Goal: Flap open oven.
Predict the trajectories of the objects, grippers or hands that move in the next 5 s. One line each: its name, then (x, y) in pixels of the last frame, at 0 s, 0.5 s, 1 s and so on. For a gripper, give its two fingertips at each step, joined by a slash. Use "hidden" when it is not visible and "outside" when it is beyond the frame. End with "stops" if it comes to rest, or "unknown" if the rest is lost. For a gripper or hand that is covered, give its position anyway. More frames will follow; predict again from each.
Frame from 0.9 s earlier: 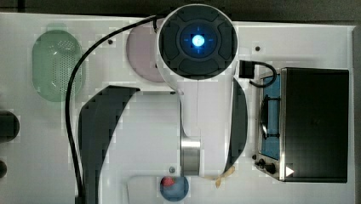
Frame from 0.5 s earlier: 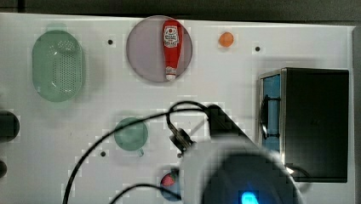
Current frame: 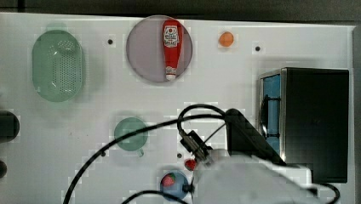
blue oven door with black handle: (271, 116) (271, 116) (271, 116) (271, 116) (271, 116) (271, 116) (271, 116) (264, 116) (252, 116) (245, 116) (239, 115)
gripper: (218, 171)/(199, 148) (225, 159)/(216, 149) (254, 142)/(243, 136) (289, 116)/(278, 114) (288, 120)/(278, 119) (282, 119)/(273, 118) (281, 117)/(271, 117) (266, 112)/(257, 112) (232, 114)/(225, 115) (218, 121)/(212, 122) (218, 117)/(213, 118)

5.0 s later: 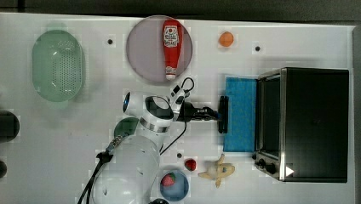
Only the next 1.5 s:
gripper: (218, 117)/(213, 118) (207, 107)/(201, 106) (190, 89)/(184, 86) (206, 87)/(198, 80)

